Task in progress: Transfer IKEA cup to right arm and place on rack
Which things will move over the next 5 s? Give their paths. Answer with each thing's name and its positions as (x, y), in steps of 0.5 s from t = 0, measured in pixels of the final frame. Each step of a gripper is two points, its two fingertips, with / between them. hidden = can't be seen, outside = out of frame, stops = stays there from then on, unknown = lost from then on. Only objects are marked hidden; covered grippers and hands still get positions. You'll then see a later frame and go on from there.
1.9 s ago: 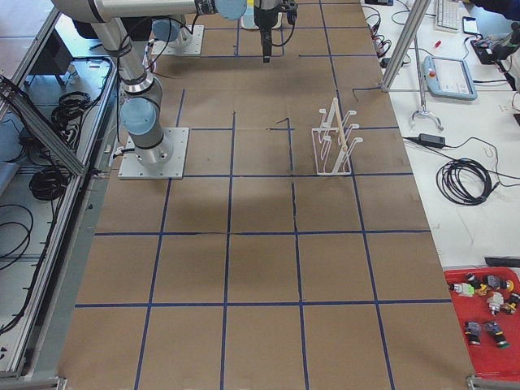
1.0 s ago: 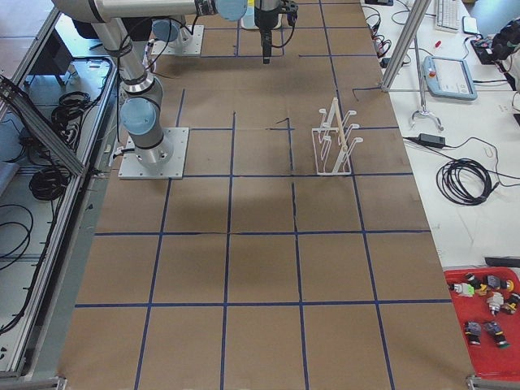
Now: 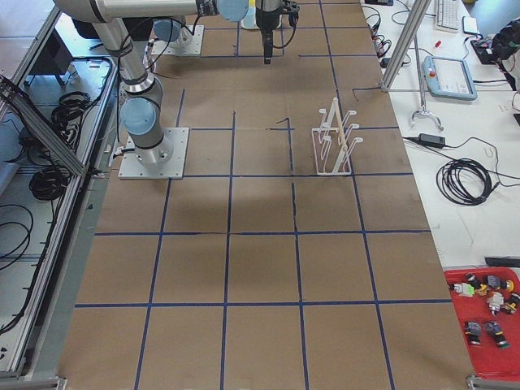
robot's left gripper: outside outside outside outside (278, 1)/(280, 10) (276, 9)/(277, 18) (272, 14)/(274, 23) (273, 15)/(274, 22) (274, 17)/(274, 18) (279, 3)/(279, 3) outside
robot's right gripper: (267, 47)/(267, 64) (267, 48)/(268, 64) (267, 48)/(268, 64) (268, 50)/(268, 66) (268, 49)/(269, 65) (269, 49)/(270, 65) (269, 50)/(270, 66) (269, 50)/(270, 67) (269, 50)/(270, 66) (285, 41)/(282, 60) (309, 17)/(300, 41)

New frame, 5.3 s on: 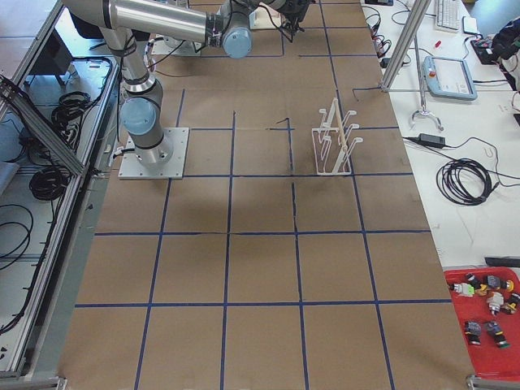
white cup: hidden hidden hidden (313, 9) (303, 12) (301, 14) (298, 16) stops
robot's left gripper: outside outside outside (307, 7)/(307, 7) (295, 12)/(295, 12) (289, 15)/(289, 15) stops
robot's right gripper: (313, 6)/(303, 31) (307, 5)/(296, 28) (298, 9)/(287, 31) (297, 8)/(288, 31) (297, 12)/(287, 34) (299, 20)/(287, 40) (299, 22)/(287, 41) (294, 22)/(281, 41) (296, 18)/(282, 37) (298, 16)/(285, 35) (303, 14)/(289, 33)

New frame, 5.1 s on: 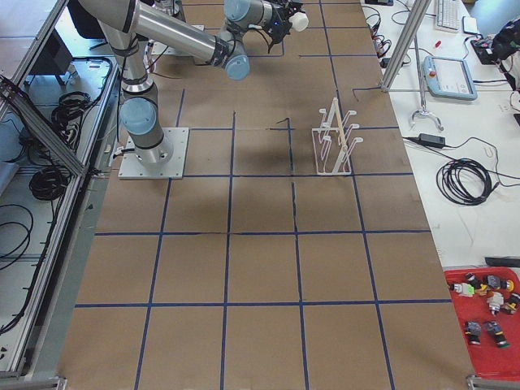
white cup: (298, 20) (299, 21) (299, 21) (300, 21) (300, 21) (306, 24) (321, 29) (340, 41) (359, 56) (366, 76) (369, 92)
robot's left gripper: (288, 16)/(288, 16) (288, 16)/(288, 16) (288, 16)/(288, 16) (288, 16)/(288, 16) (290, 16)/(287, 16) (296, 11)/(279, 14) (301, 1)/(285, 4) outside outside outside outside
robot's right gripper: (304, 14)/(290, 32) (307, 13)/(293, 32) (308, 14)/(294, 31) (307, 15)/(296, 29) (306, 16)/(296, 29) (308, 15)/(298, 28) (324, 20)/(314, 34) (347, 30)/(339, 48) (364, 50)/(362, 68) (376, 67)/(379, 81) (376, 84)/(379, 96)

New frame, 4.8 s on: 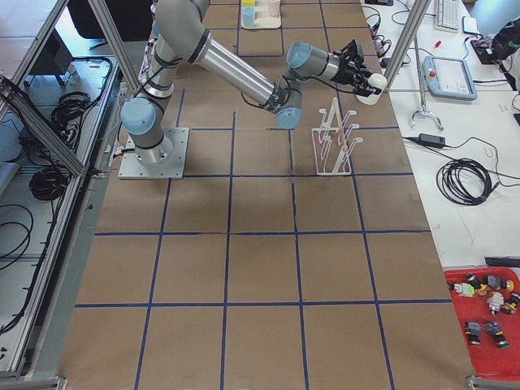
white cup: (371, 89) (365, 97) (359, 105) (355, 112) (351, 119) stops
robot's left gripper: outside outside outside outside outside outside outside/(254, 6) (252, 8)/(252, 17) (252, 13)/(253, 22) (250, 16)/(250, 22) (250, 17)/(250, 17)
robot's right gripper: (377, 79)/(380, 92) (370, 91)/(373, 103) (365, 94)/(367, 107) (359, 98)/(361, 111) (358, 95)/(359, 113) (361, 83)/(363, 101) (356, 54)/(357, 75) (343, 38)/(341, 62) (333, 30)/(328, 55) (332, 29)/(325, 53) (331, 27)/(322, 51)

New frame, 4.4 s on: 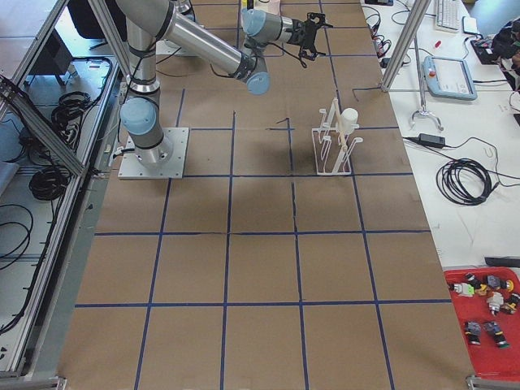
light blue cup: hidden hidden hidden hidden hidden hidden hidden hidden (320, 8) (316, 14) (313, 17)
robot's left gripper: (250, 15)/(251, 22) (250, 18)/(250, 19) (255, 4)/(255, 4) outside outside outside outside outside (311, 9)/(310, 10) (306, 14)/(306, 14) (305, 14)/(304, 15)
robot's right gripper: (332, 29)/(325, 54) (331, 27)/(322, 51) (331, 27)/(320, 50) (330, 27)/(319, 48) (331, 27)/(318, 47) (331, 27)/(318, 47) (330, 26)/(320, 49) (330, 26)/(319, 48) (327, 21)/(315, 40) (321, 15)/(309, 34) (319, 11)/(307, 31)

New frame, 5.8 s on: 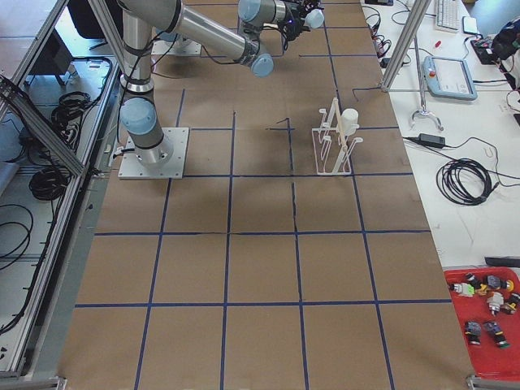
light blue cup: (314, 18) (314, 18) (313, 18) (313, 17) (313, 17) (317, 20) (322, 24) (328, 28) (330, 30) stops
robot's left gripper: (305, 14)/(304, 14) (305, 14)/(304, 14) (305, 14)/(304, 14) (307, 12)/(304, 13) (313, 9)/(297, 11) outside/(301, 1) outside outside outside/(315, 3) outside outside
robot's right gripper: (323, 11)/(311, 29) (323, 11)/(312, 29) (322, 13)/(313, 27) (320, 12)/(312, 25) (321, 12)/(312, 25) (321, 11)/(312, 24) (324, 12)/(316, 26) (338, 22)/(329, 36) (339, 23)/(330, 38) (339, 24)/(331, 40) (341, 26)/(334, 43)

